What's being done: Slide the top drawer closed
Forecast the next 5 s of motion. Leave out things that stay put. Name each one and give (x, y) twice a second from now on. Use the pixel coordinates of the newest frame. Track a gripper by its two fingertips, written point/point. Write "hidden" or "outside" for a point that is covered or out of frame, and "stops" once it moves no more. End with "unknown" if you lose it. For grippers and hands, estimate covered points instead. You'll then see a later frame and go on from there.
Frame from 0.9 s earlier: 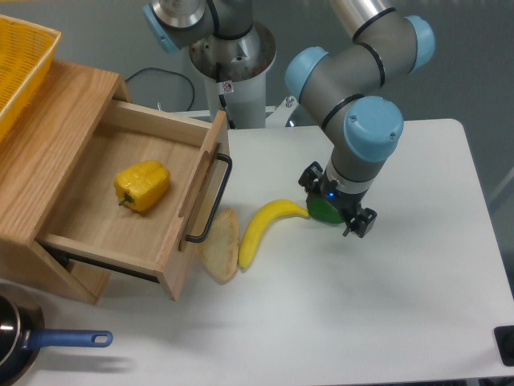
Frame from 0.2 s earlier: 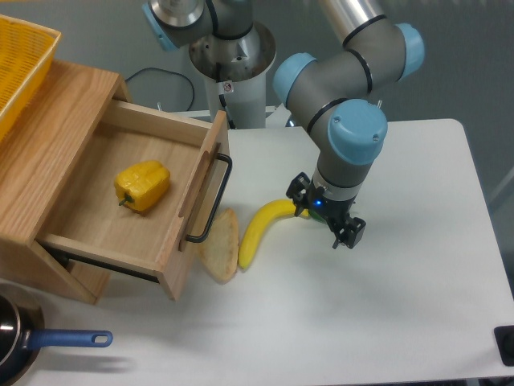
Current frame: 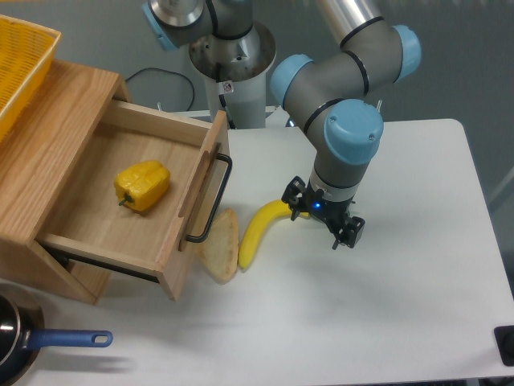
wooden top drawer with black handle: (139, 195) (139, 195) (139, 195) (139, 195) (139, 195) (138, 195) (125, 192) (104, 187) (77, 179) (55, 173) (40, 169)
yellow bell pepper: (142, 186) (142, 186) (142, 186) (142, 186) (142, 186) (141, 186) (130, 183) (110, 178) (88, 172) (71, 167) hidden
gripper: (332, 246)/(294, 219) (332, 241)/(288, 222) (302, 239)/(286, 233) (266, 235)/(257, 232) (234, 232)/(225, 229) (225, 231)/(216, 227) (209, 228)/(200, 225) (187, 227)/(179, 224) (158, 225)/(150, 221) (132, 221)/(124, 217) (111, 213)/(102, 209)

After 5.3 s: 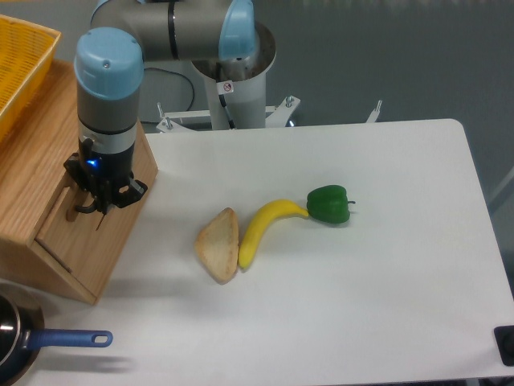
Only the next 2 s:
gripper: (108, 213)/(99, 209) (101, 212)/(92, 207) (102, 215)/(91, 210) (204, 234)/(166, 223) (346, 228)/(298, 213)

